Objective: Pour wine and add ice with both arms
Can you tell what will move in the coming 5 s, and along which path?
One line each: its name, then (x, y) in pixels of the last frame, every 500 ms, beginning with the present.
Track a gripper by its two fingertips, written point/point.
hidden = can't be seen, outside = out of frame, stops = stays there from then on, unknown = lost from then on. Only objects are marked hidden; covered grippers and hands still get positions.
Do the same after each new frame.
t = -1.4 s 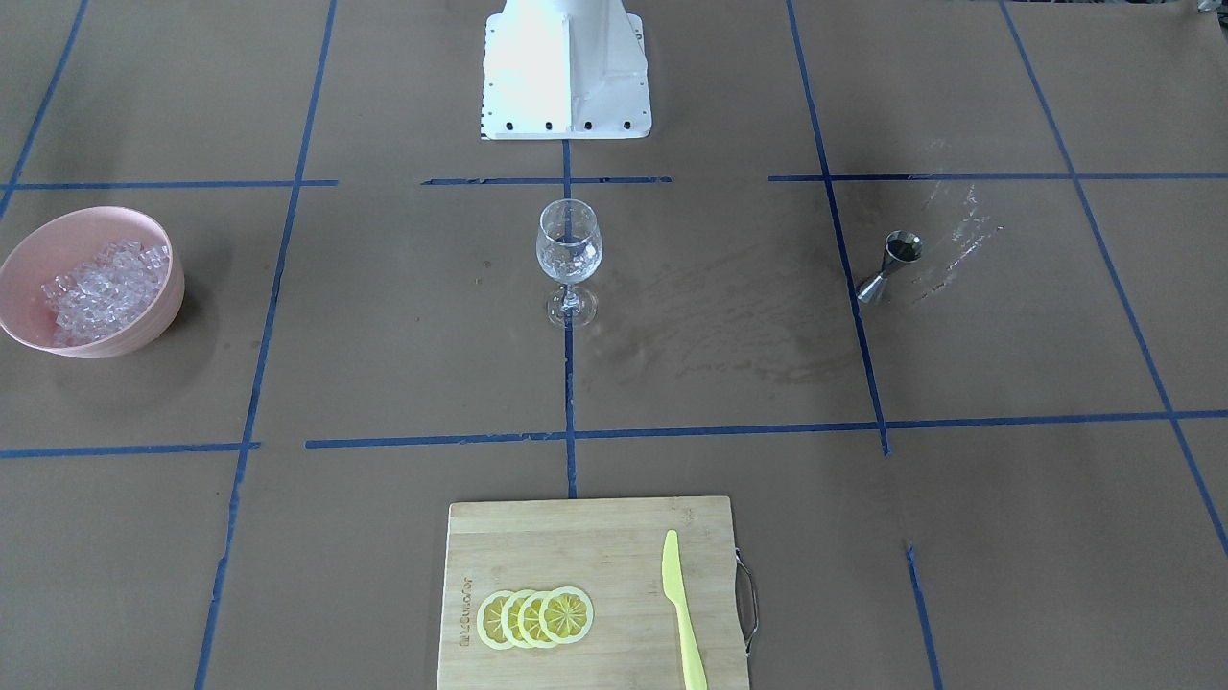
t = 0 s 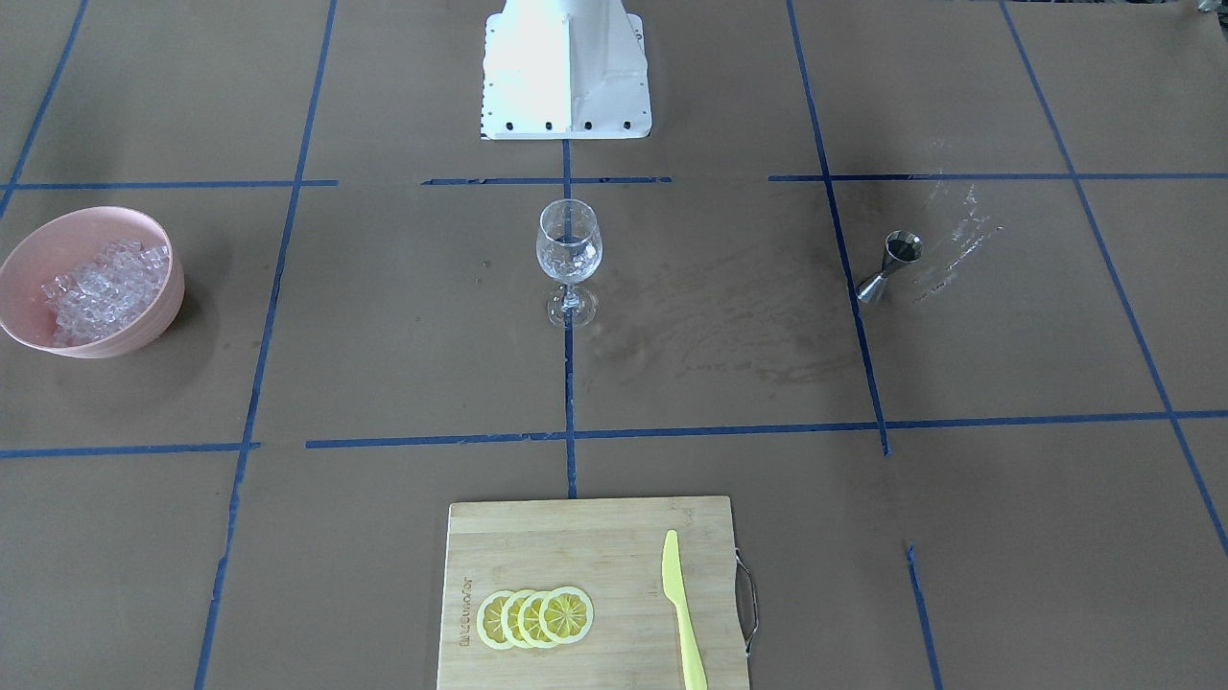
robot's left gripper: outside outside outside (1198, 260)/(1112, 226) (1088, 258)/(1011, 230) (1010, 249)/(937, 231) (973, 239)/(901, 227) (948, 252)/(880, 243) (929, 265)/(863, 256) (918, 275)/(856, 268) (901, 283)/(862, 278)

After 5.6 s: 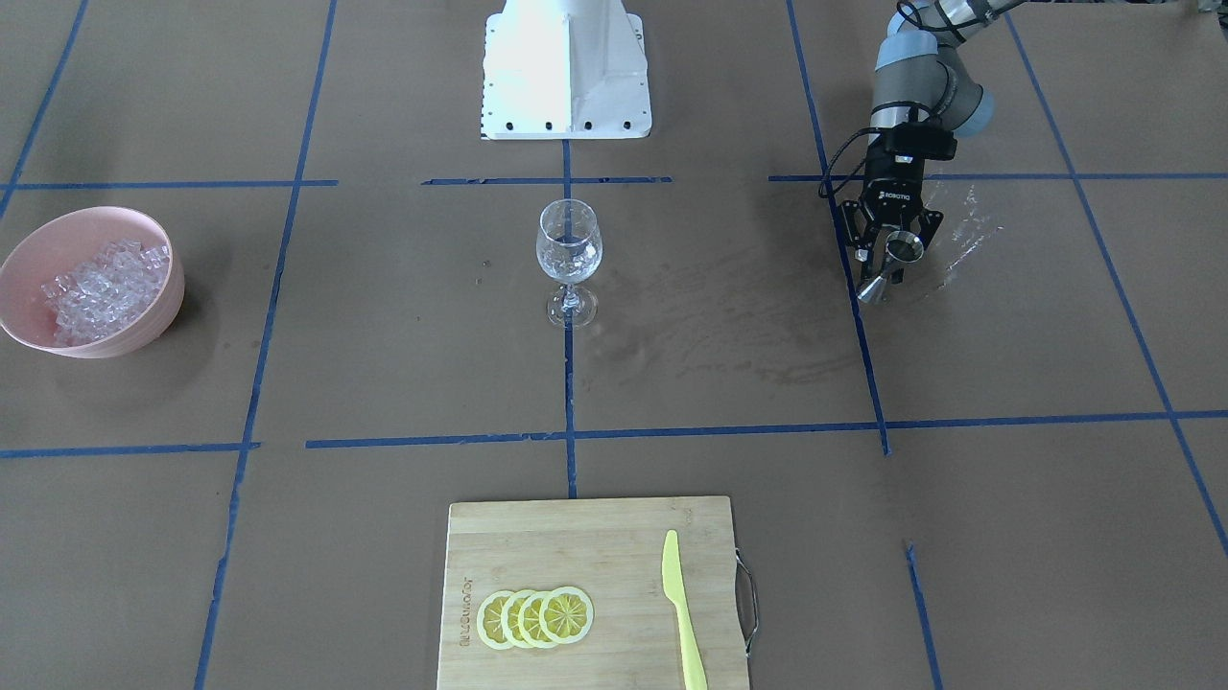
steel jigger: (888, 266) (888, 266) (888, 266) (888, 265) (888, 263) (857, 247) (826, 231) (783, 223) (732, 219) (679, 215) (660, 221)
robot's left gripper: (896, 283)/(867, 280) (898, 283)/(868, 279) (898, 283)/(869, 280) (894, 283)/(877, 281) (891, 280)/(876, 278) (876, 262)/(860, 259) (832, 249)/(816, 245) (787, 246)/(772, 241) (734, 243)/(718, 238) (681, 238)/(664, 234) (659, 238)/(643, 235)

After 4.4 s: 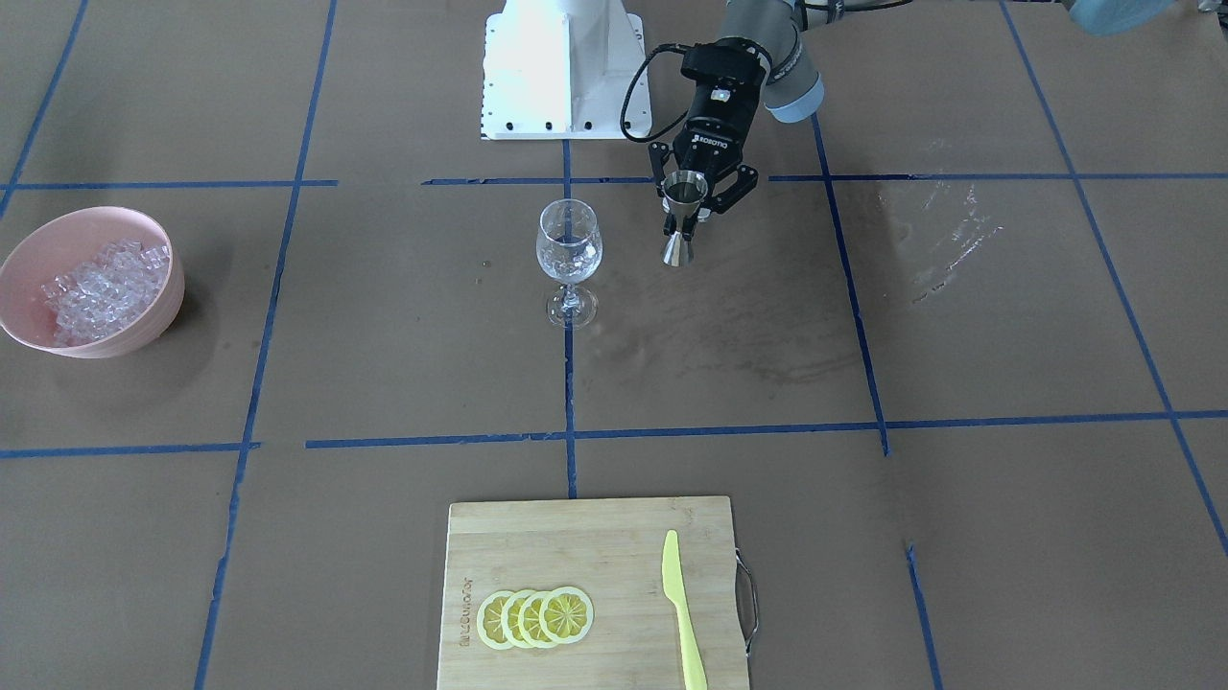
steel jigger: (681, 215) (662, 220) (644, 225) (634, 227) (635, 225) (633, 219) (632, 214) (633, 205) (636, 192) (647, 180) (702, 182)
robot's left gripper: (686, 239)/(670, 234) (661, 238)/(645, 235) (651, 239)/(636, 238) (645, 245)/(633, 247) (642, 239)/(634, 244) (638, 232)/(632, 239) (640, 228)/(637, 236) (635, 223)/(634, 232) (634, 219)/(634, 228) (652, 192)/(645, 203) (711, 194)/(700, 204)

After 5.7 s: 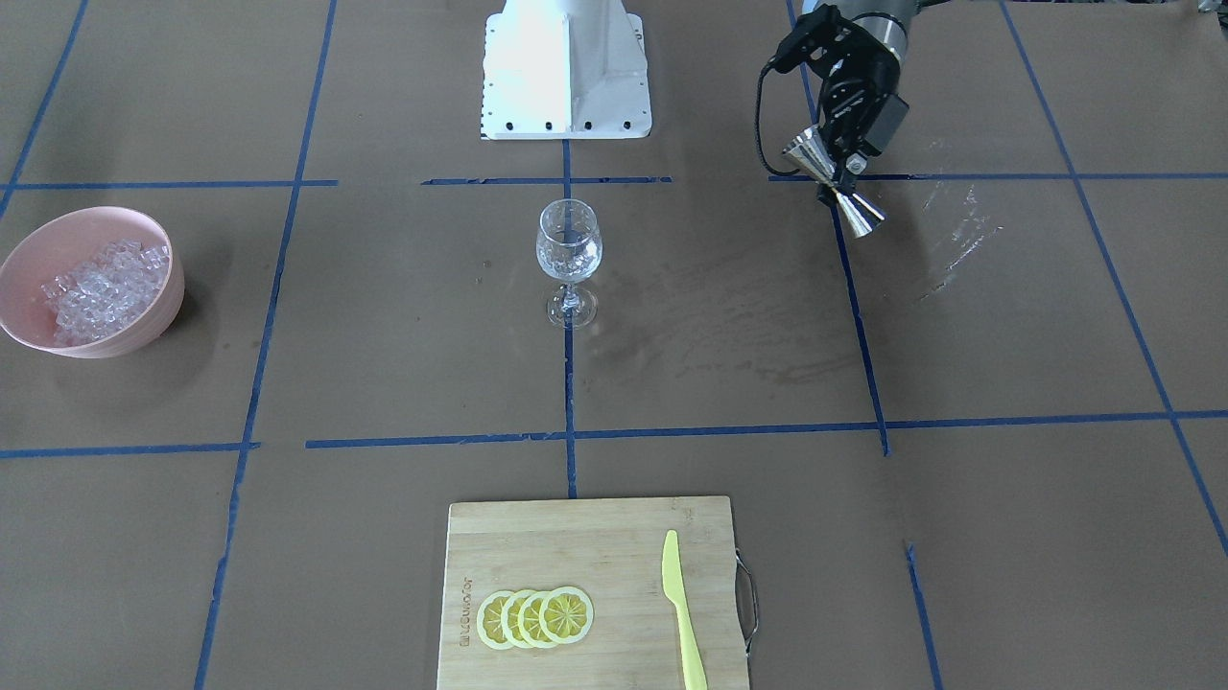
steel jigger: (835, 180) (875, 167) (888, 172) (881, 191) (873, 209) (900, 231) (927, 250) (922, 261) (915, 264) (907, 266) (900, 268)
robot's left gripper: (845, 193)/(831, 201) (905, 180)/(888, 183) (880, 180)/(864, 175) (866, 197)/(851, 190) (857, 226)/(844, 219) (900, 256)/(885, 251) (925, 273)/(910, 269) (921, 282)/(906, 279) (910, 288)/(895, 285) (905, 287)/(890, 284) (899, 286)/(884, 283)

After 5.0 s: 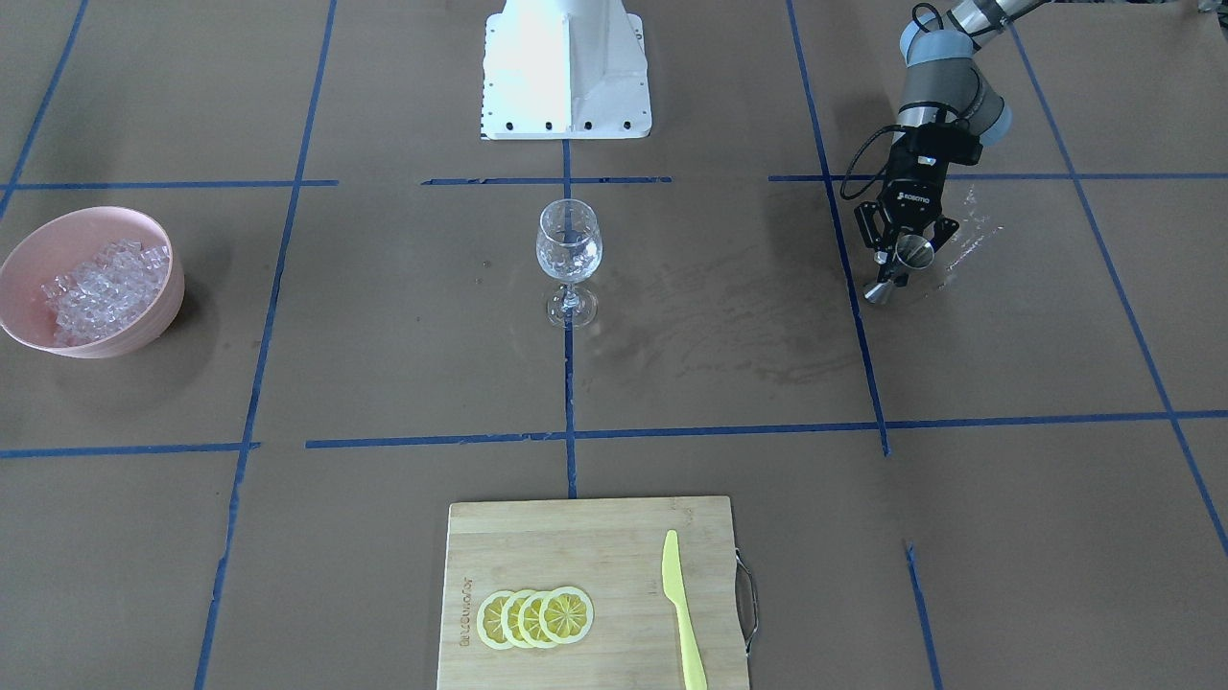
robot's left gripper: (899, 286)/(884, 283) (890, 283)/(876, 280) (888, 283)/(873, 279) (900, 282)/(862, 274) (915, 276)/(852, 260) (921, 266)/(856, 249) (967, 278)/(893, 262) (1091, 330)/(1000, 313) outside/(1147, 331) outside outside

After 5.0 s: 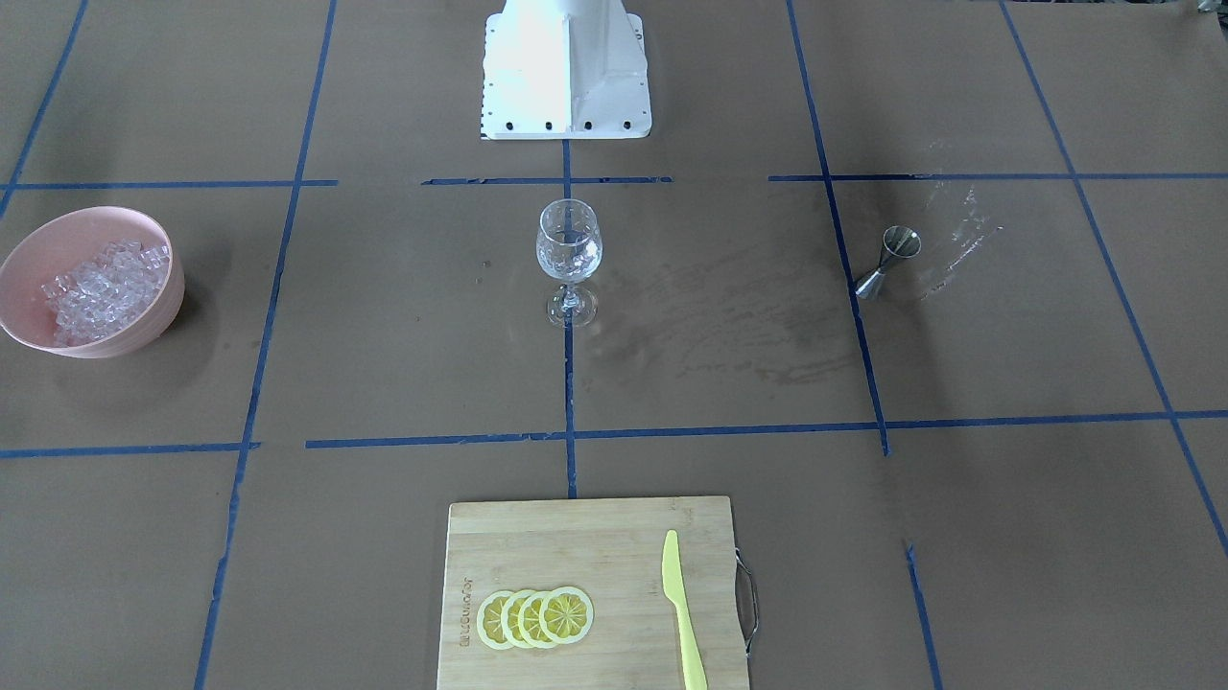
clear ice cube: (86, 289) (86, 289) (86, 289) (86, 289) (86, 289) (88, 288) (100, 276) (112, 265) (153, 248) (265, 219) (345, 197)
robot's right gripper: outside outside outside (73, 261)/outside (101, 293)/(42, 294) (109, 289)/(59, 289) (111, 285)/(72, 285) (118, 274)/(99, 275) (153, 253)/(134, 258) (258, 232)/(236, 238) (407, 183)/(384, 187)

